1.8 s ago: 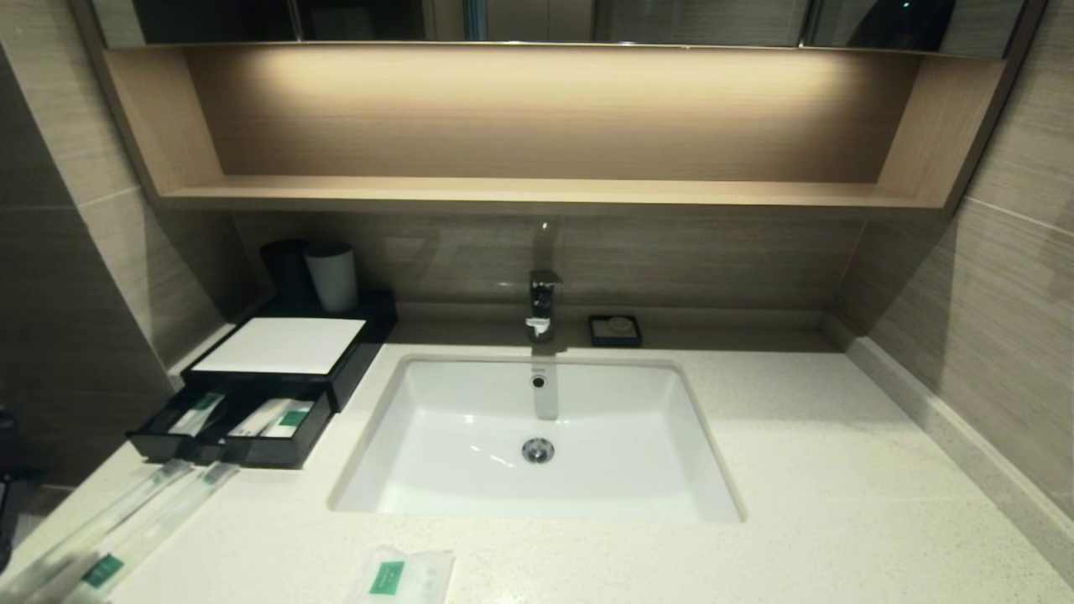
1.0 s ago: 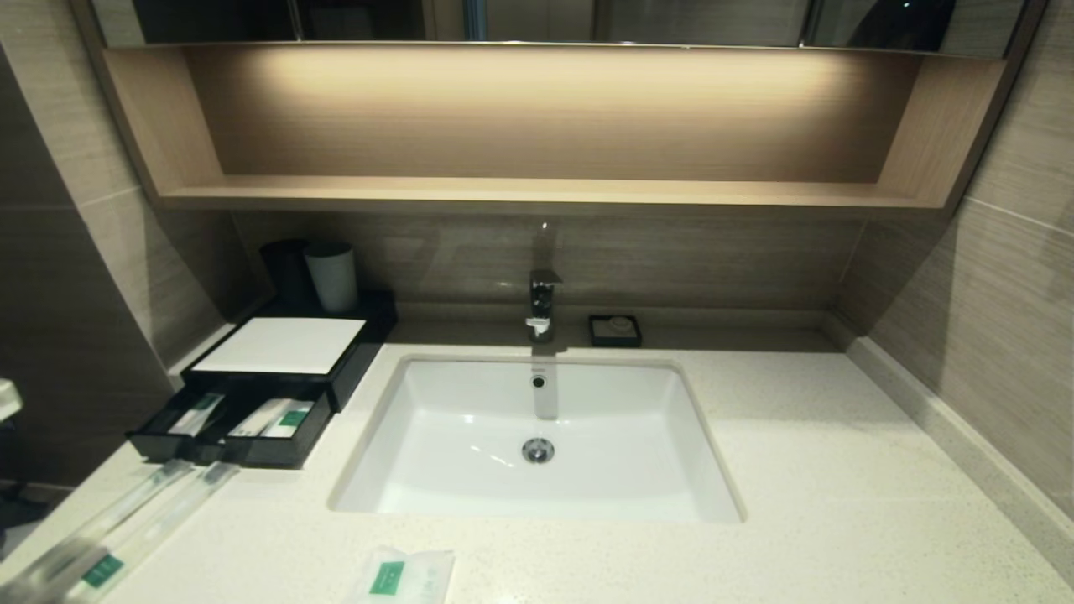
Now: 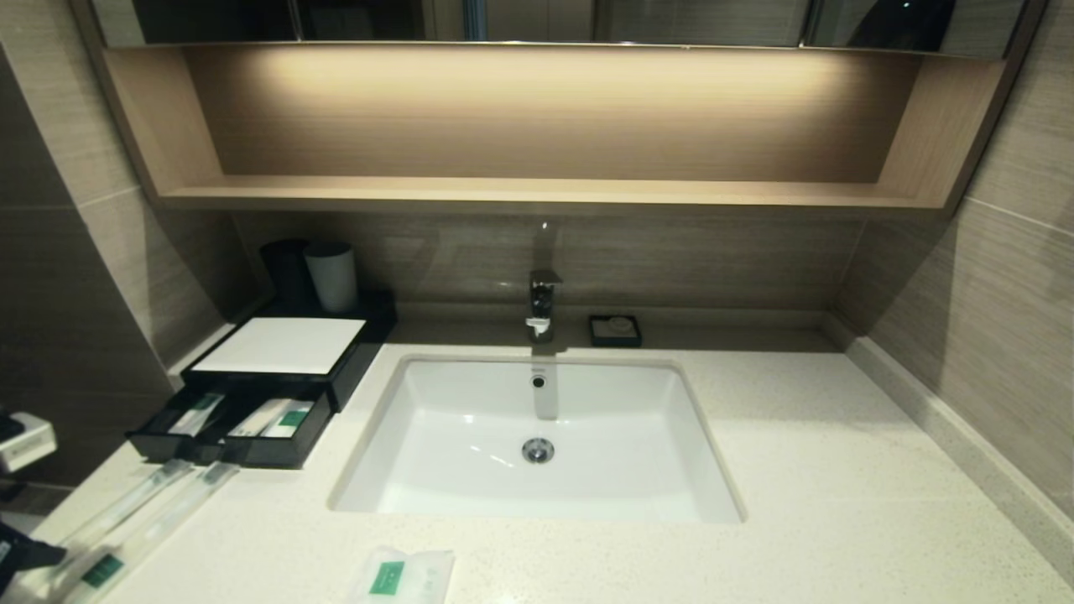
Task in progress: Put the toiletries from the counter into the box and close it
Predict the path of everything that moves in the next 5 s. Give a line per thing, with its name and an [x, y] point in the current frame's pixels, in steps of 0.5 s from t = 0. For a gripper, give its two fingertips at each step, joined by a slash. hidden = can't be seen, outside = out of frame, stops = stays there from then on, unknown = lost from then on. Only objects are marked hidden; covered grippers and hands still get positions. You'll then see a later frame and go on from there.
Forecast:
robot's left gripper: [55, 564]/[57, 565] [62, 571]/[63, 573] [53, 566]/[89, 587] [48, 570]/[102, 602] [66, 572]/outside [68, 571]/outside [71, 568]/outside stops

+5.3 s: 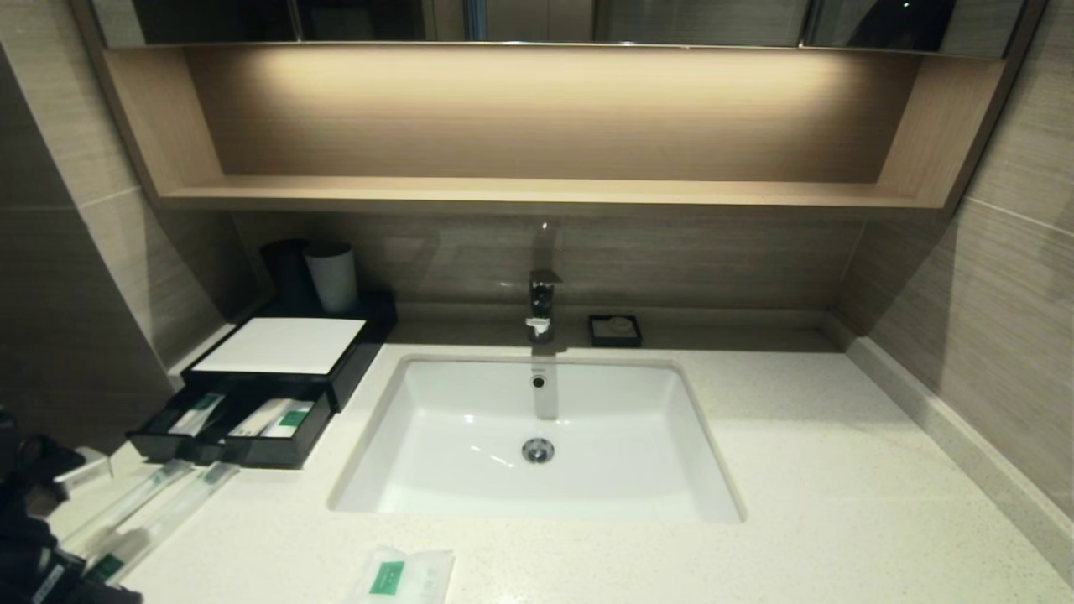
wrapped comb packet: [149, 532] [155, 532] [161, 535] [117, 505] [73, 475] [47, 449] [58, 431] [70, 423] [92, 427] [106, 431] [127, 429]
robot's left gripper: [79, 575]/outside [98, 591]/[113, 601] [99, 597]/[102, 598] [64, 600]/[67, 601] [7, 582]/[10, 582] outside outside/[2, 469] [26, 454]/[30, 454] [51, 457]/[55, 457] [67, 458]/[71, 458] [102, 453]/[105, 453]

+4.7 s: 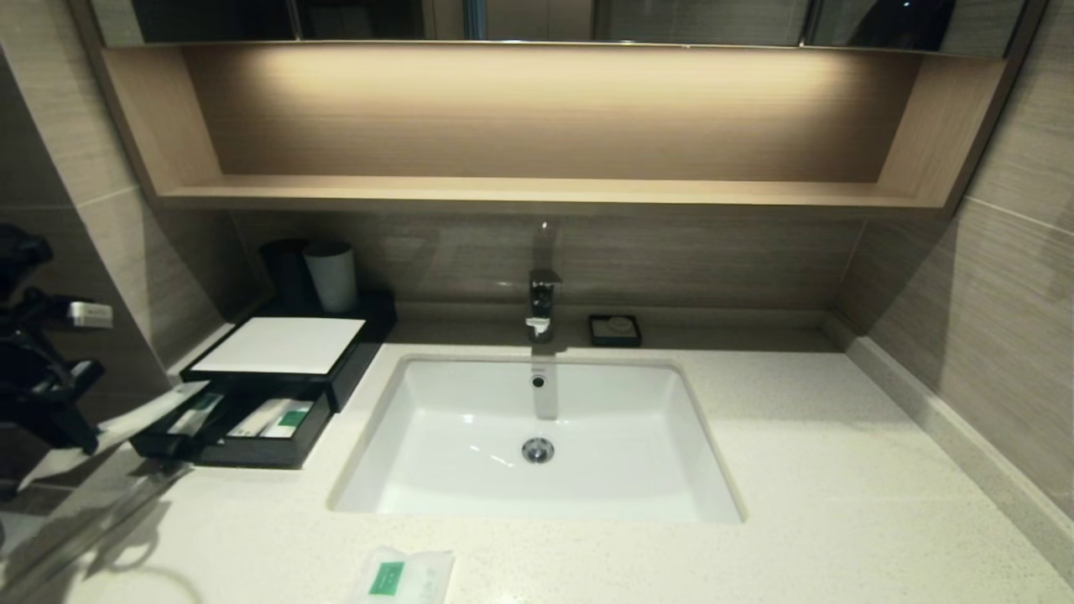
wrapped comb packet: [116, 430] [137, 428] [151, 425] [161, 421] [168, 418] [177, 415] [180, 413] [181, 411] [183, 411] stops
robot's left gripper: [84, 454]/[87, 454] [110, 451]/[113, 451] [123, 449]/[126, 449] [135, 444]/[138, 444] [141, 437]/[144, 437] [157, 433]/[160, 433] [164, 429]/[166, 429] [168, 424]/[171, 424] [174, 421]/[177, 421] [179, 416]/[181, 416] [186, 413]/[188, 413]

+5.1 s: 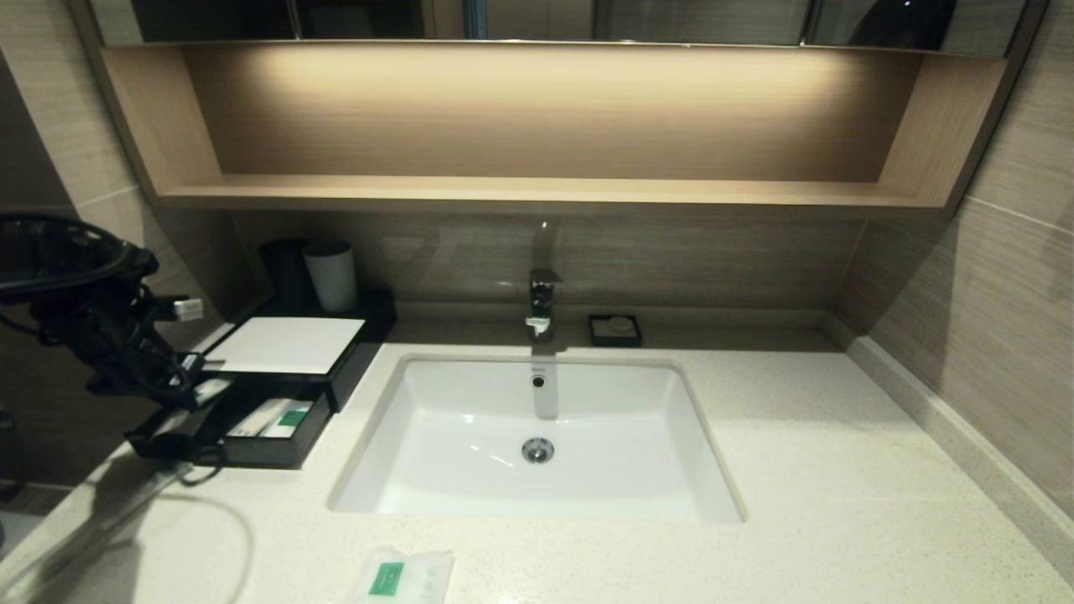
robot's left gripper: [188, 411]/[190, 411] [195, 407]/[197, 407] [200, 401]/[202, 401] [208, 398]/[211, 398] [207, 399]/[212, 400] [186, 401]/[232, 402] [170, 393]/[235, 394] [141, 372]/[220, 372] [69, 369]/[123, 370] outside outside

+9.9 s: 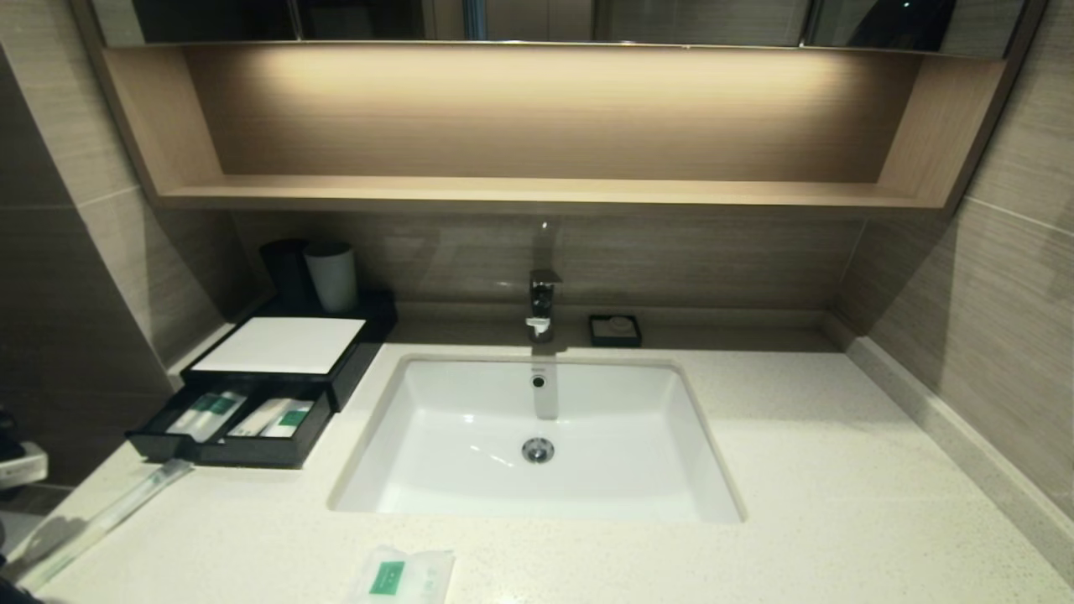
wrapped toothbrush packet: [102, 525] [102, 525] [102, 525] [102, 525] [102, 525] [105, 525] [89, 520] [72, 515] [69, 471] [67, 425] [70, 384]
robot's left gripper: outside [0, 573]/outside [1, 570]/outside [1, 572]/outside [5, 577]/outside [18, 593]/[20, 595] [14, 589]/[15, 591] outside outside outside [7, 447]/[12, 445]

